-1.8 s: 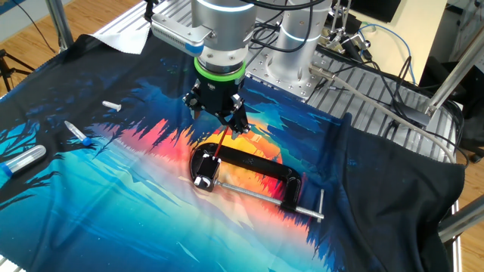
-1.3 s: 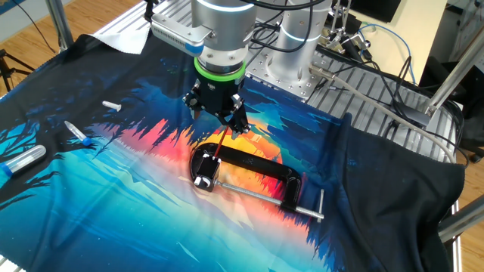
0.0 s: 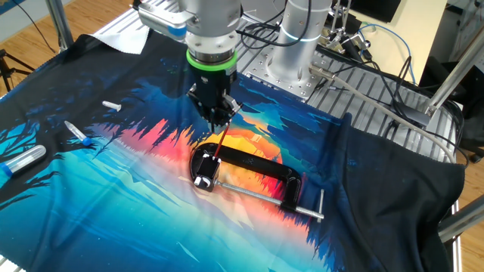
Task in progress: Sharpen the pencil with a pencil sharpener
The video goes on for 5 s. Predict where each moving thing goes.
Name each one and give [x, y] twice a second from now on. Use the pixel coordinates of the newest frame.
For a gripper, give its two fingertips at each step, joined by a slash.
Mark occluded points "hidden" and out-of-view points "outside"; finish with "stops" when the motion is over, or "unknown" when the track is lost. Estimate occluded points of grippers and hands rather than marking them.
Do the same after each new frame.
gripper: [218, 130]/[214, 129] [216, 130]/[216, 130] [216, 130]/[216, 130] [214, 133]/[214, 133] [201, 147]/[201, 147] [189, 163]/[189, 163] [175, 179]/[175, 179] [171, 188]/[171, 188] [168, 193]/[168, 193] stops

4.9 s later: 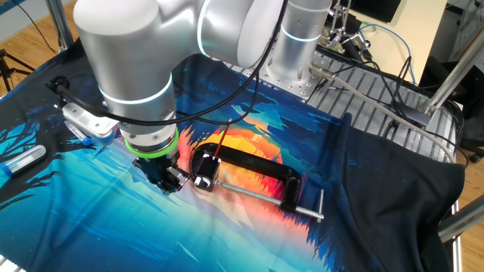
gripper: [168, 193]/[168, 193] [168, 192]/[168, 192] [168, 193]/[168, 193] [169, 204]/[169, 204] [171, 218]/[171, 218] [171, 223]/[171, 223] [164, 220]/[164, 220] [148, 207]/[148, 207] [145, 201]/[145, 201] [163, 212]/[163, 212] [191, 223]/[191, 223]

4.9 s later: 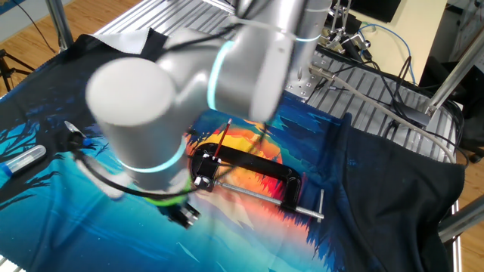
gripper: [179, 219]/[179, 219] [201, 223]/[201, 223] [188, 216]/[188, 216] [191, 208]/[185, 203] [193, 206]/[183, 199] [192, 207]/[183, 200] [192, 207]/[183, 199] [192, 207]/[183, 200] [195, 199]/[182, 189] [192, 197]/[185, 192] [194, 190]/[191, 188]

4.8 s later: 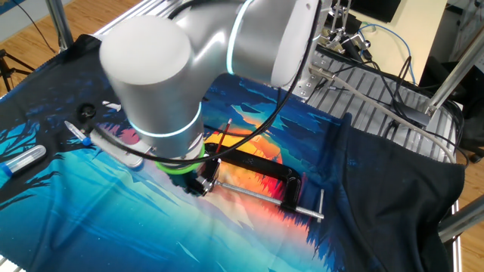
gripper: [195, 193]/[188, 188] [192, 191]/[191, 190] [198, 187]/[192, 183] [200, 188]/[193, 184] [200, 189]/[193, 185] [200, 189]/[193, 185] [199, 188]/[194, 186] [198, 188]/[196, 186] [201, 189]/[199, 188] [207, 192]/[204, 190] [210, 196]/[208, 195]

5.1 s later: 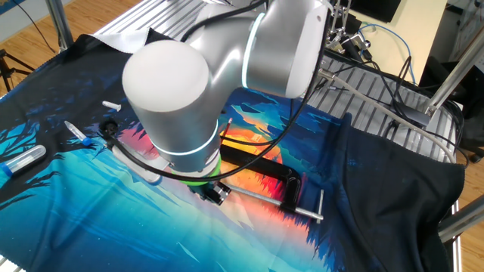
gripper: [210, 197]/[208, 196] [211, 200]/[209, 198] [210, 202]/[207, 200] [207, 203]/[204, 202] [204, 204]/[201, 202] [199, 206]/[196, 204] [196, 205]/[194, 204] [191, 203]/[188, 202] [187, 201]/[185, 200] [185, 200]/[182, 198] [179, 197]/[176, 196]

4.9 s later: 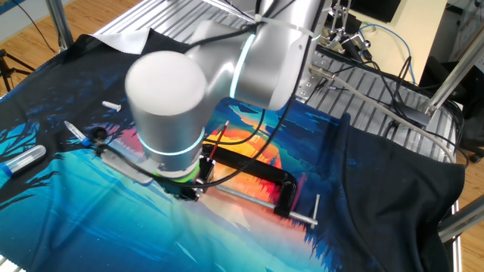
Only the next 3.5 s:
gripper: [181, 196]/[178, 195] [181, 197]/[178, 195] [184, 197]/[181, 195] [193, 194]/[191, 193] stops

